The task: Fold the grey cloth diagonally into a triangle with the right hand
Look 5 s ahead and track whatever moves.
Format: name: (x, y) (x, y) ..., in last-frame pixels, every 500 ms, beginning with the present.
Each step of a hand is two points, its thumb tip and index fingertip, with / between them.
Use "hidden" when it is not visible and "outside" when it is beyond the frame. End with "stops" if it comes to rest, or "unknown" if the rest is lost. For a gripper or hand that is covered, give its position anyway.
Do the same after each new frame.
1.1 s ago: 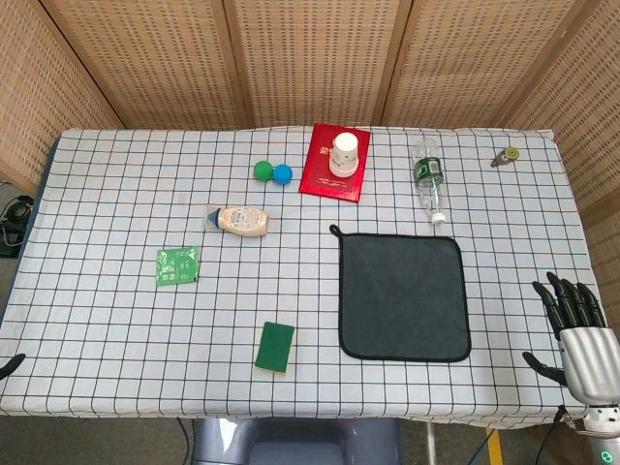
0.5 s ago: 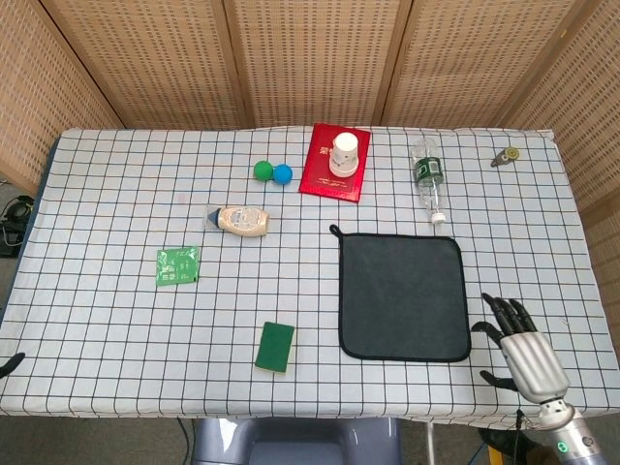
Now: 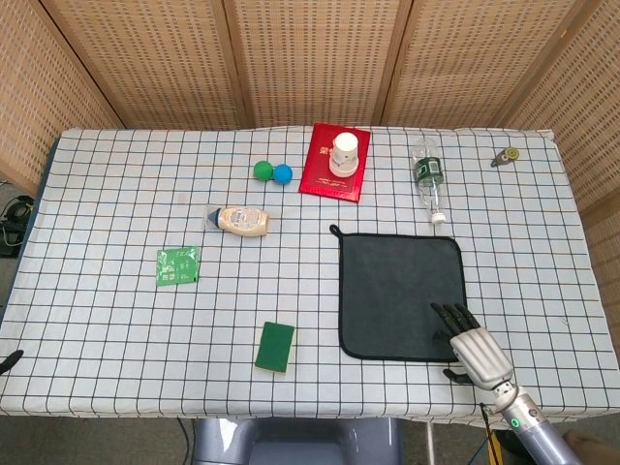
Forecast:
grey cloth with yellow underside: (403, 296) (403, 296) (403, 296) (403, 296) (403, 296) (401, 296) (398, 292) (392, 286) (387, 281) (385, 278) (384, 276)
right robot hand: (445, 371)/(435, 340) (448, 364)/(438, 339) (453, 358)/(445, 338) (454, 349)/(449, 339) (453, 346)/(449, 337) (448, 339)/(444, 330) (425, 308)/(419, 298) (392, 275)/(386, 266) (371, 252)/(366, 244) (356, 244)/(351, 236) (346, 241)/(340, 233)

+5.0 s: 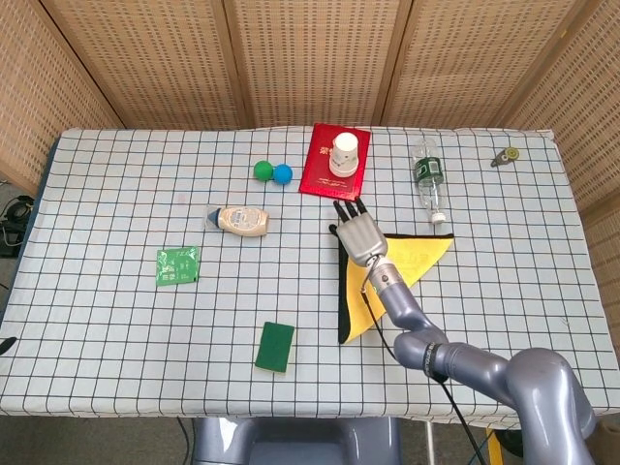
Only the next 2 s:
right robot hand: (346, 241)/(340, 233) (344, 242)/(335, 232) (346, 240)/(326, 201) (384, 258)/(362, 201) (458, 294)/(451, 225)

